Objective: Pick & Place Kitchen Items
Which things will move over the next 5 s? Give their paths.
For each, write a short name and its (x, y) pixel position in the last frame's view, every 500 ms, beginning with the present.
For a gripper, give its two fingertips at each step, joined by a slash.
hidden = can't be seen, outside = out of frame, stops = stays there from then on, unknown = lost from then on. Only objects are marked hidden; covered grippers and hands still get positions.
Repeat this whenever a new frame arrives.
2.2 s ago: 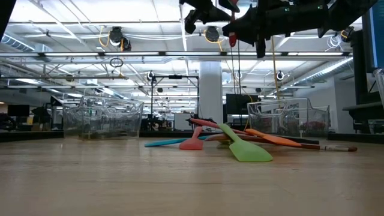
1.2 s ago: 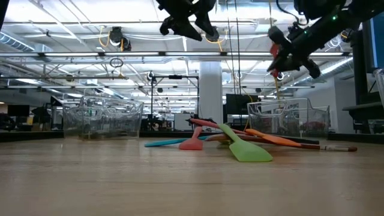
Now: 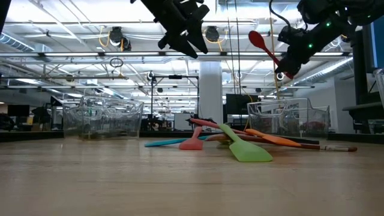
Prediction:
red spoon: (269, 52) (275, 67) (274, 88) (277, 99) (279, 99) (279, 94) (283, 92) (282, 91) (282, 96) (280, 109) (282, 116)
robot's left gripper: (197, 57)/(207, 52) (199, 56)/(209, 50) (202, 52)/(213, 45) (204, 50)/(215, 42) stops
robot's right gripper: (276, 70)/(276, 69) (292, 72)/(291, 70) (288, 83)/(287, 82) (292, 93)/(290, 92) (290, 94)/(288, 92) (286, 89)/(285, 88) (293, 90)/(291, 88) (298, 97)/(296, 96) (299, 104)/(298, 103) (299, 116)/(298, 115) (303, 122)/(301, 121)

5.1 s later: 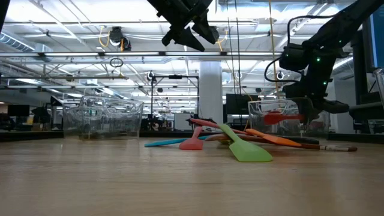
red spoon: (283, 118) (284, 128) (286, 135) stops
robot's left gripper: (204, 50)/(214, 43) (204, 50)/(214, 43) (204, 50)/(214, 43) (204, 50)/(214, 43) (205, 49)/(215, 42) (207, 48)/(217, 40) (210, 45)/(218, 38) (208, 50)/(211, 47) (211, 70)/(213, 68) (221, 67)/(219, 69) (234, 99)/(224, 107)
robot's right gripper: (303, 122)/(301, 121) (303, 121)/(300, 119) (304, 120)/(298, 115) (297, 99)/(292, 93) (283, 72)/(282, 67) (273, 21)/(270, 27) outside outside outside/(280, 0) stops

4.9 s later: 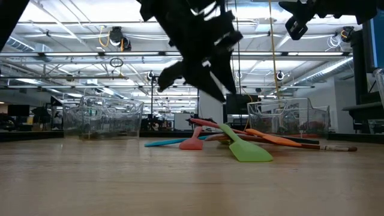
green spatula: (245, 146) (245, 146) (245, 146) (245, 146) (249, 146) (257, 146) (258, 146) (258, 144) (254, 138) (247, 133) (236, 111)
robot's left gripper: (234, 91)/(225, 99) (231, 106)/(220, 114) (227, 109)/(216, 116) (229, 115)/(217, 123) (227, 119)/(214, 126) (229, 126)/(217, 134) (227, 128)/(215, 134) (223, 129)/(219, 132) (223, 127)/(220, 128) (220, 116)/(220, 116) (209, 96)/(208, 96)

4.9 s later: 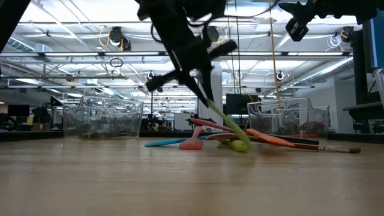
green spatula: (233, 126) (248, 51) (254, 10) (255, 1) hidden hidden hidden hidden hidden (246, 1) (247, 3)
robot's left gripper: (210, 104)/(209, 104) (200, 72)/(200, 73) (211, 42)/(211, 42) (218, 33)/(218, 33) (233, 10)/(233, 9) outside outside outside outside outside (246, 7)/(247, 2)
robot's right gripper: outside/(281, 3) outside/(280, 2) outside outside outside outside/(248, 4) outside/(239, 6) outside/(235, 3) outside/(234, 1) outside outside

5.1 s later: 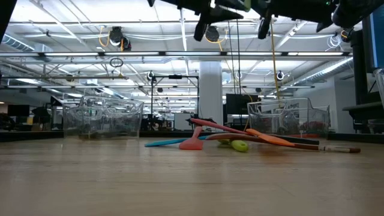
green spatula: (247, 3) hidden hidden (333, 5) hidden hidden hidden hidden hidden hidden hidden
robot's left gripper: (243, 15)/(246, 9) (222, 52)/(227, 45) (211, 61)/(217, 57) (205, 68)/(211, 64) (198, 82)/(204, 79) (200, 81)/(206, 78) (201, 81)/(207, 77) (201, 81)/(207, 77) (201, 81)/(207, 77) (206, 76)/(212, 72) (211, 73)/(217, 68)

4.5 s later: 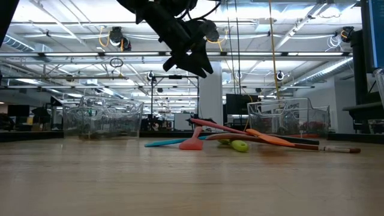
robot's left gripper: (206, 76)/(212, 72) (211, 73)/(217, 68) (215, 69)/(220, 64) (216, 36)/(220, 29) (196, 5)/outside (158, 26)/(158, 18) (137, 41)/(137, 34) (134, 49)/(133, 42) (131, 55)/(131, 49) (119, 49)/(118, 42) (110, 51)/(109, 44)
robot's right gripper: outside outside outside outside outside (270, 4)/(270, 4) (259, 34)/(259, 34) (247, 58)/(247, 58) (247, 88)/(247, 88) (250, 95)/(250, 95) (255, 96)/(246, 94)

